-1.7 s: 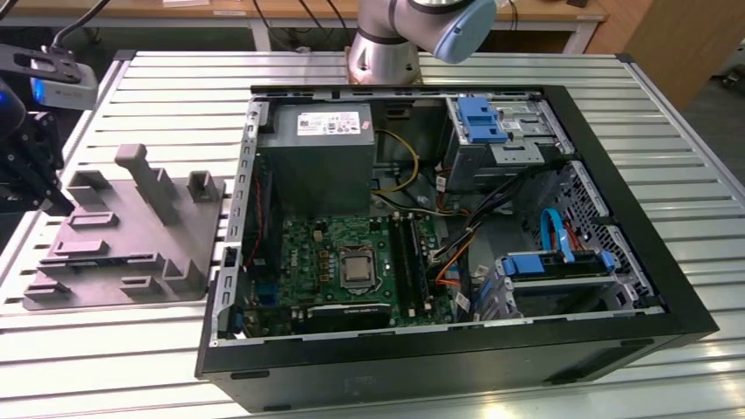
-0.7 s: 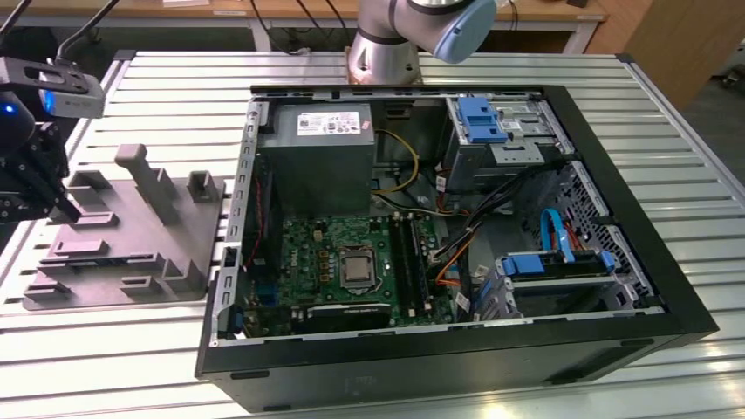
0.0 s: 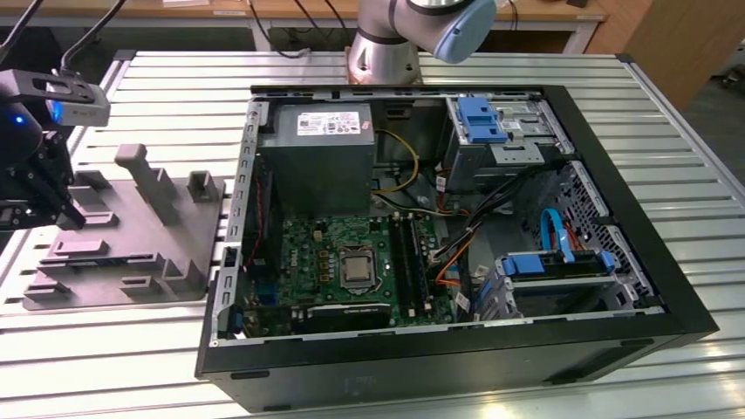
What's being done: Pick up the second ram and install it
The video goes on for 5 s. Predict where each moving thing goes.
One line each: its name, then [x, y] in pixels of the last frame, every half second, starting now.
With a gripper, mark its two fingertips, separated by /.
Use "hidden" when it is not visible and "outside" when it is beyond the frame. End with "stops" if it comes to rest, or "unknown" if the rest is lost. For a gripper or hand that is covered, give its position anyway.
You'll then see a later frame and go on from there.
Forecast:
gripper: [83, 240]/[83, 240] [86, 243]/[86, 243] [86, 246]/[86, 246] [87, 248]/[87, 248] [90, 251]/[90, 251] [93, 253]/[93, 253] [94, 256]/[94, 256] [95, 258]/[95, 258] [95, 258]/[94, 259] [96, 261]/[95, 261] [98, 264]/[98, 264]

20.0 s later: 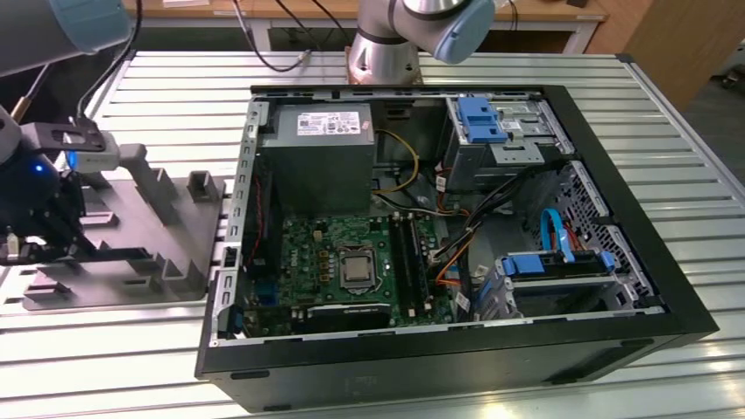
blue RAM stick: [93, 255] [86, 247] [78, 239] [70, 230] [57, 219] [45, 207] [33, 196] [20, 183] [8, 170] [0, 161] [0, 160]
gripper: [94, 265]/[94, 266] [85, 257]/[84, 259] [75, 249]/[75, 251] [67, 243]/[66, 244] [55, 233]/[55, 234] [42, 222]/[41, 223] [27, 209]/[26, 211] [10, 196]/[10, 198] outside outside outside

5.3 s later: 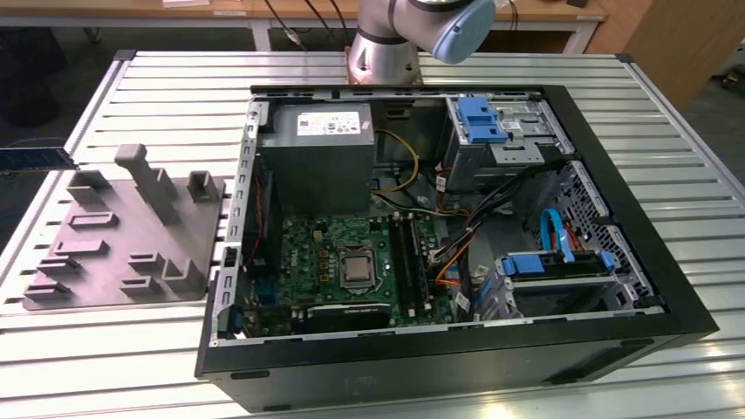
blue RAM stick: [0, 159] [11, 159] [22, 159] [32, 159] [43, 158] [58, 158] [73, 158] [88, 158] [104, 157] [116, 157] [118, 155]
gripper: outside outside [8, 176]/[7, 177] [22, 175]/[21, 176] [38, 174]/[37, 175] [53, 173]/[53, 175] [69, 172]/[68, 174] [87, 171]/[87, 173] [105, 170]/[104, 172] [116, 169]/[115, 171] [115, 167]/[115, 169]

